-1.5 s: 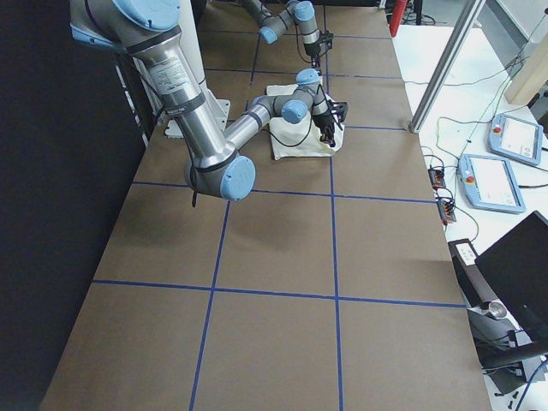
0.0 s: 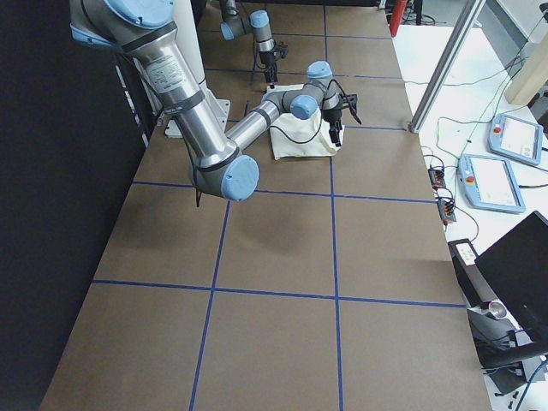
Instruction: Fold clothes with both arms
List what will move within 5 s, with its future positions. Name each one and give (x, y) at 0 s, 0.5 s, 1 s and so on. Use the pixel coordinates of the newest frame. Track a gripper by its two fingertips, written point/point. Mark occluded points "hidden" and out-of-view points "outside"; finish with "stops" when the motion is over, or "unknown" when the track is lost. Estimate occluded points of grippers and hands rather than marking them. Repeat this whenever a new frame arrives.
cream shirt: (304, 121) (304, 121) (305, 121) (311, 118) (323, 113) (335, 109) stops
robot's left gripper: (276, 83)/(272, 90) (270, 88)/(268, 93) (269, 91)/(269, 91) (285, 83)/(285, 83) (324, 73)/(324, 73) (363, 80)/(363, 80) (375, 80)/(375, 81) (372, 65)/(367, 76) stops
robot's right gripper: (340, 131)/(339, 146) (339, 131)/(338, 147) (339, 131)/(338, 146) (340, 131)/(338, 146) (339, 131)/(338, 146) (339, 130)/(338, 145) (337, 127)/(336, 143) (337, 117)/(334, 131) (337, 121)/(334, 131) (334, 126)/(332, 134) (331, 128)/(329, 136)

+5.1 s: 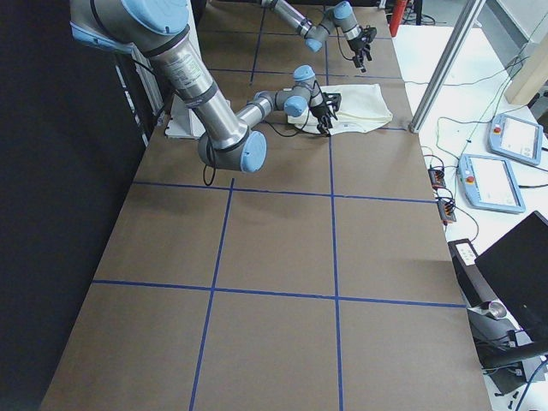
cream shirt: (339, 109) (337, 113) (335, 118) (333, 122) (331, 124) (329, 125) (328, 126) stops
robot's right gripper: (331, 129)/(329, 136) (329, 133)/(329, 133) (324, 134)/(324, 134) (312, 146)/(312, 146) (310, 134)/(308, 143) (294, 121)/(296, 135) (279, 123)/(283, 132) (275, 132)/(278, 137) (279, 133)/(279, 134) (279, 136)/(279, 136) (273, 141)/(273, 144)

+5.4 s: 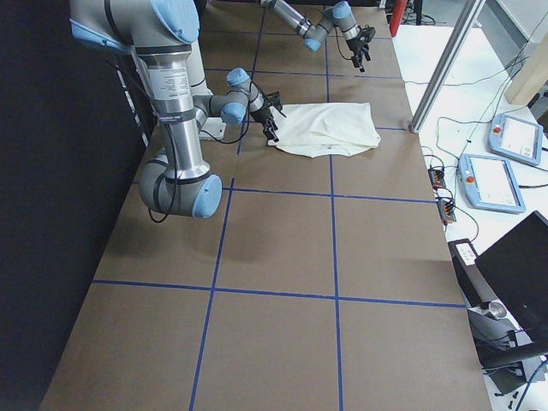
robot's right gripper: (277, 131)/(278, 141) (291, 122)/(294, 135) (314, 123)/(315, 133) (319, 130)/(320, 135) (321, 130)/(321, 133) (321, 132)/(321, 132) (325, 135)/(325, 135) (325, 145)/(325, 145) (326, 148)/(326, 149) (334, 129)/(336, 141) (334, 116)/(335, 133)

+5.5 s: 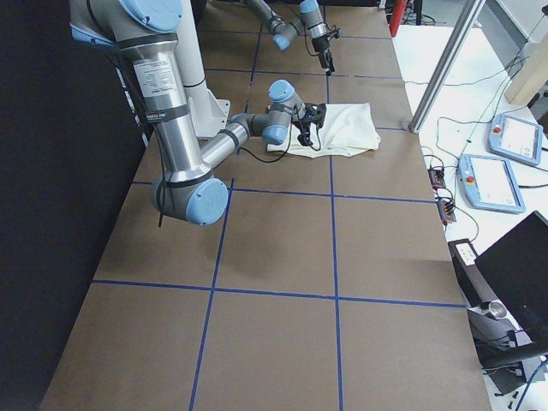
robot's left gripper: (332, 74)/(329, 78) (295, 88)/(295, 89) (275, 101)/(279, 100) (271, 104)/(275, 105) (269, 107)/(272, 107) stops
robot's right gripper: (316, 125)/(311, 144) (305, 126)/(297, 145) (305, 127)/(297, 146) (306, 127)/(297, 146) (306, 127)/(297, 146) (306, 127)/(298, 147) (306, 127)/(298, 147) (306, 127)/(298, 147) (302, 128)/(294, 145) (295, 128)/(287, 142) (289, 135)/(281, 148)

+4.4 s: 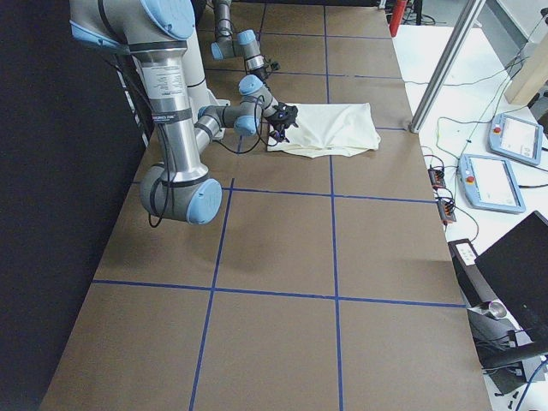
cream shirt: (324, 130) (324, 130) (324, 130) (324, 130) (324, 130) (324, 130) (324, 130) (318, 128) (305, 123) (291, 118) (285, 116)
robot's left gripper: (271, 109)/(271, 109) (271, 109)/(271, 109) (270, 109)/(270, 109) (270, 109)/(270, 109) (270, 109)/(270, 109) (270, 109)/(270, 109) (270, 109)/(270, 109) (270, 109)/(270, 109) (268, 100)/(268, 100) (261, 75)/(261, 75) (265, 64)/(265, 64)
robot's right gripper: (297, 128)/(289, 142) (289, 133)/(281, 147) (291, 139)/(282, 152) (292, 142)/(284, 154) (292, 143)/(285, 154) (293, 141)/(286, 151) (293, 142)/(288, 151) (292, 146)/(291, 146) (292, 137)/(292, 137) (283, 124)/(283, 124) (281, 115)/(280, 115)

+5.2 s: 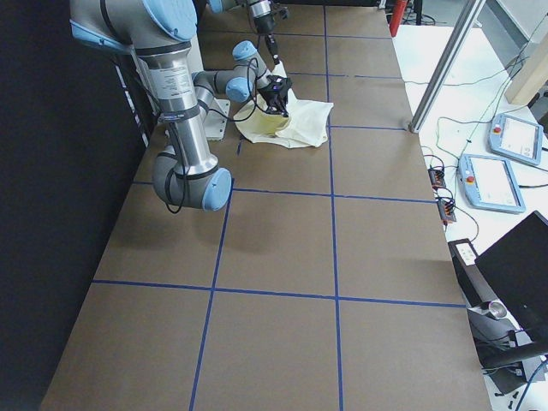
cream shirt: (284, 116) (292, 119) (299, 121) stops
robot's left gripper: (279, 66)/(280, 66) (312, 76)/(312, 76) (328, 91)/(328, 91) (330, 98)/(330, 98) (327, 90)/(326, 97) (321, 88)/(311, 93) (318, 94)/(303, 98) (311, 99)/(295, 100) (302, 104)/(286, 104) (293, 103)/(277, 100) (283, 100)/(268, 95)
robot's right gripper: (288, 117)/(287, 117) (303, 124)/(303, 124) (314, 137)/(313, 137) (315, 144)/(314, 144) (321, 131)/(315, 141) (321, 113)/(314, 129) (321, 114)/(315, 131) stops

